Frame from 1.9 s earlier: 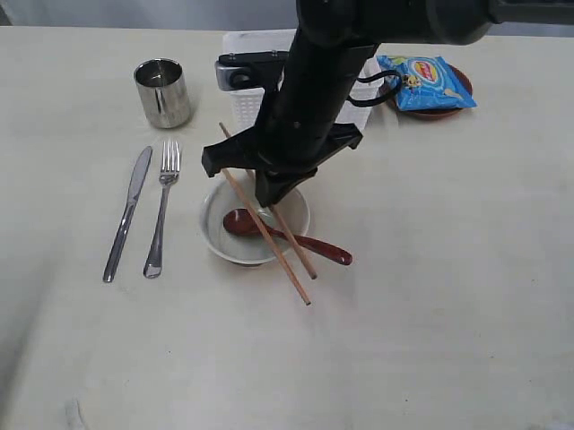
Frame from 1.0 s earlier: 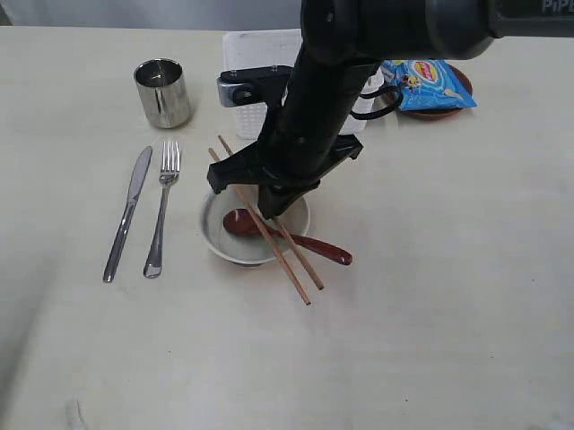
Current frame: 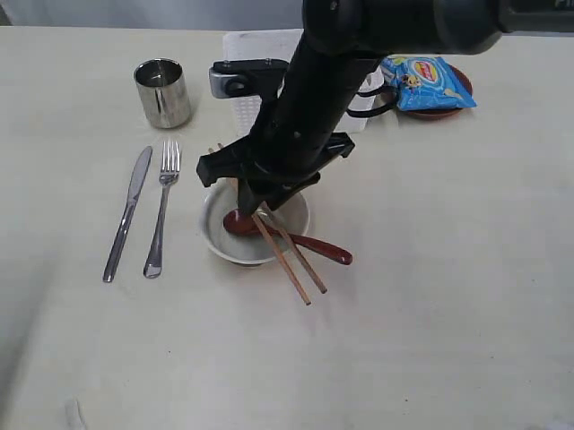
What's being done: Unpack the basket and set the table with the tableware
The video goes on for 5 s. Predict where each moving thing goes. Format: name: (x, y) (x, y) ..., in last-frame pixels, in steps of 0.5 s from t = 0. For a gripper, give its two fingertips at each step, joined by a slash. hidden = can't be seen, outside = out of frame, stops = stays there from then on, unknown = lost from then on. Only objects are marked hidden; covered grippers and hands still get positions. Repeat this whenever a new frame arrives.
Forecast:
white plastic basket: (301, 83) (301, 83) (301, 83) (301, 83) (301, 83) (301, 83) (301, 83) (301, 83) (301, 83) (301, 22) (375, 31)
blue chip bag: (426, 83) (426, 83) (426, 83) (426, 83) (426, 83) (426, 83) (426, 83) (426, 83) (426, 83) (438, 83) (433, 83)
robot's right gripper: (242, 213)/(270, 205) (218, 233)/(218, 233) (245, 244)/(245, 244) (256, 233)/(256, 233) (265, 111)/(265, 111) (372, 34)/(372, 34) (337, 78)/(337, 78) (310, 96)/(313, 88) (304, 120)/(318, 83) (313, 60)/(313, 58) outside

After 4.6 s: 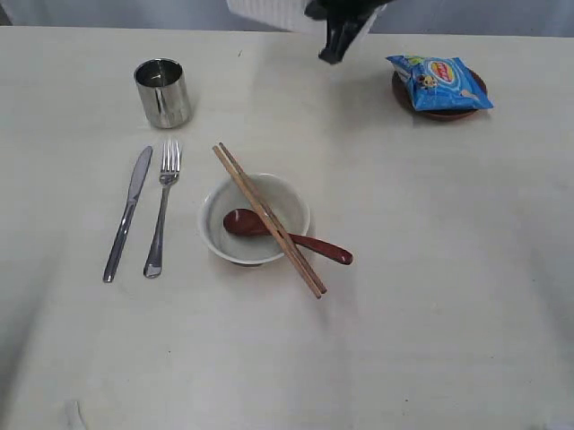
white plastic basket: (301, 7) (393, 37) (485, 67) (499, 82) (460, 87) (422, 91) (410, 103) stops
blue chip bag: (440, 83) (431, 83) (422, 83) (389, 88) (338, 96) (288, 104) (278, 106) stops
brown wooden plate: (439, 90) (430, 90) (420, 90) (386, 94) (336, 101) (286, 109) (276, 110) stops
robot's right gripper: (311, 10)/(311, 8) (533, 5)/(534, 5) (496, 87)/(497, 87) (412, 89)/(413, 89) (341, 101)/(342, 101) (349, 99)/(351, 99) (349, 112)/(350, 112) (347, 119)/(348, 120) (330, 109)/(372, 115) outside outside

